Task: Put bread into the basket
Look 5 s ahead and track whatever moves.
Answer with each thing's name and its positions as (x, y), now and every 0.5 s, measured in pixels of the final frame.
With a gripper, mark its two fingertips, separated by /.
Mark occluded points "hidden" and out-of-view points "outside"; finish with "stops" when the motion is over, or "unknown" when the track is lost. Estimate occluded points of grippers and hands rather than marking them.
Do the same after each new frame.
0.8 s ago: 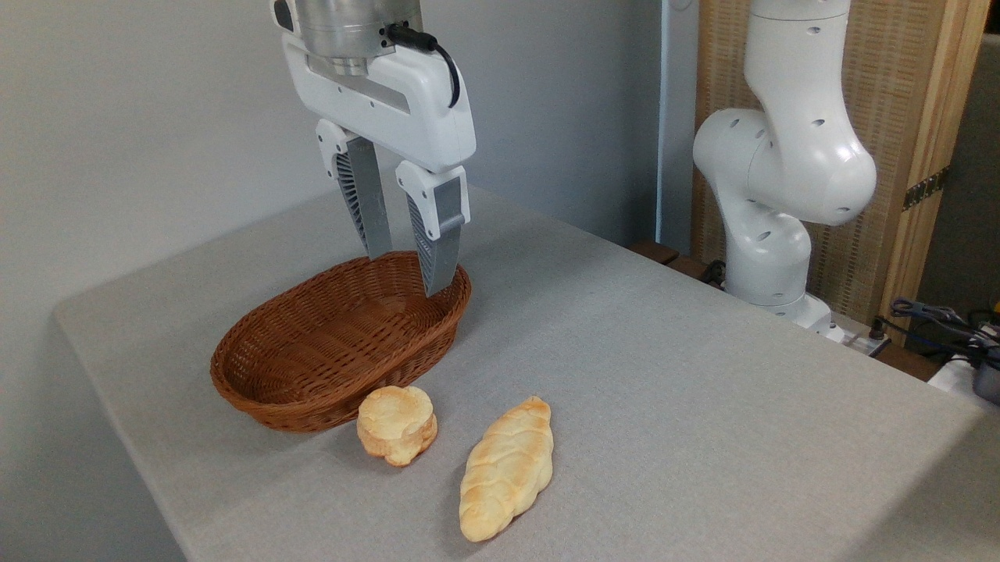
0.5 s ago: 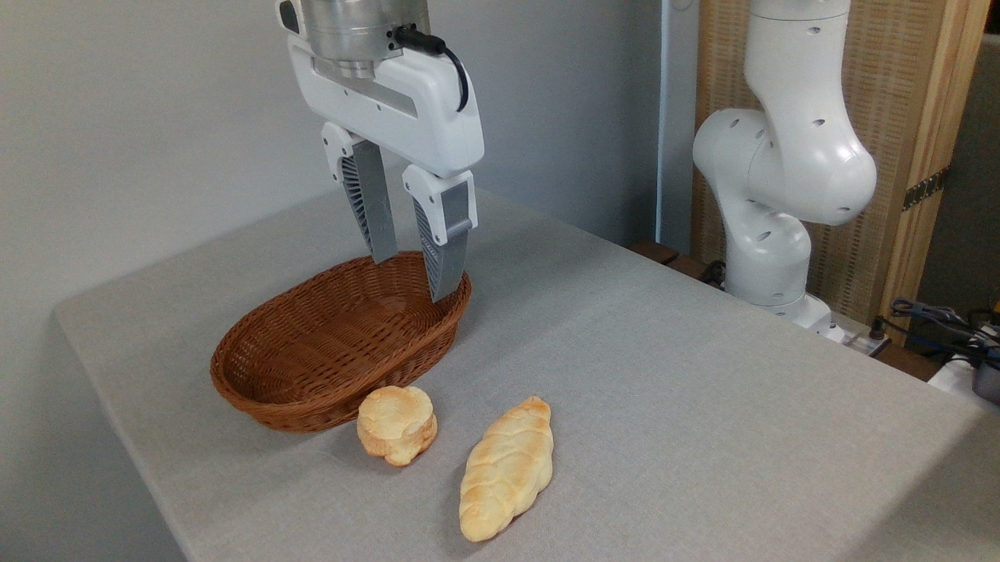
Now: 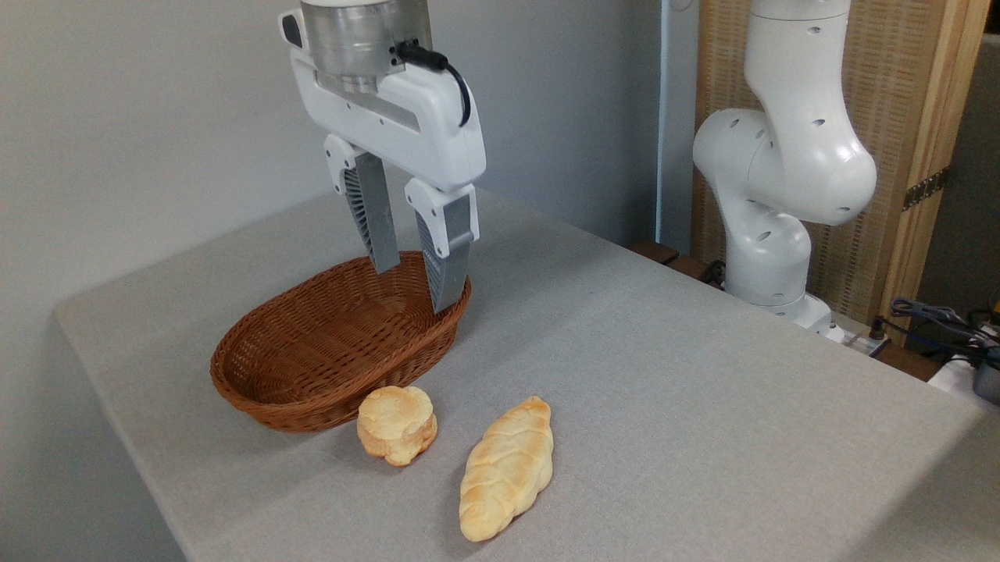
long twisted bread: (506, 468) (506, 468) (505, 468) (502, 467) (499, 465) (456, 425) (357, 341) (296, 333) (291, 334) (334, 364) (333, 365)
robot gripper: (381, 273)/(437, 312) (433, 355)/(500, 392) (474, 427)/(550, 461) (471, 448)/(551, 476) (475, 449)/(542, 474) (445, 407)/(487, 425) (355, 322)/(384, 340) (299, 316)/(320, 334) (294, 317)/(317, 339) (291, 292)/(325, 323) (336, 247)/(373, 286)

